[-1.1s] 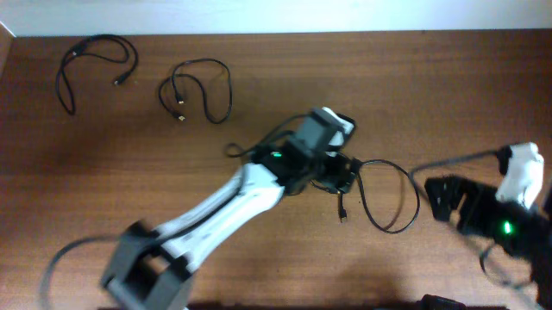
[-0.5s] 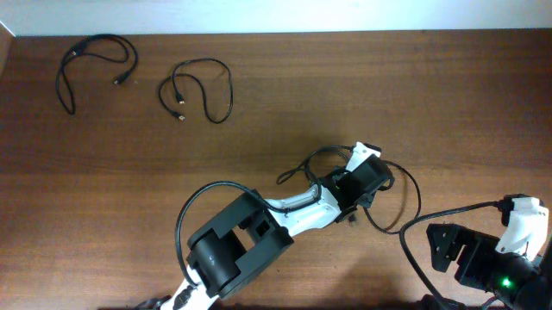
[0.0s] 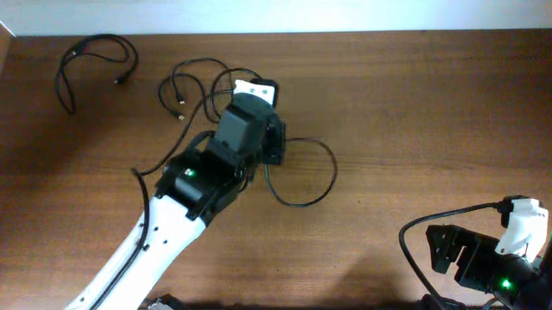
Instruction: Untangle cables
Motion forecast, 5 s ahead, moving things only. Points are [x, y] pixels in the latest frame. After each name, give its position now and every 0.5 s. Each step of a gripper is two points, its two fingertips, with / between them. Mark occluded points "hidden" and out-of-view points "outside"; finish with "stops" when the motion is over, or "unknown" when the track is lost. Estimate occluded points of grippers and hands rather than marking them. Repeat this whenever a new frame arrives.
black cable with large loop: [280, 168] [98, 152] [102, 153] [105, 171] stops
robot's left gripper: [275, 123]/[275, 123] [74, 127]/[74, 127] [66, 140]/[68, 138] [185, 152]/[220, 144] [158, 205]/[209, 218] [174, 191]/[221, 205] [163, 187]/[209, 192] stops
robot's right gripper: [429, 230]/[479, 245] [432, 222]/[481, 239] [438, 205]/[488, 220] [440, 200]/[490, 215] [439, 200]/[490, 215] [437, 201]/[487, 215] [437, 201]/[487, 215] [429, 203]/[480, 213] [403, 186]/[449, 185] [409, 183]/[452, 188] [407, 185]/[454, 186]

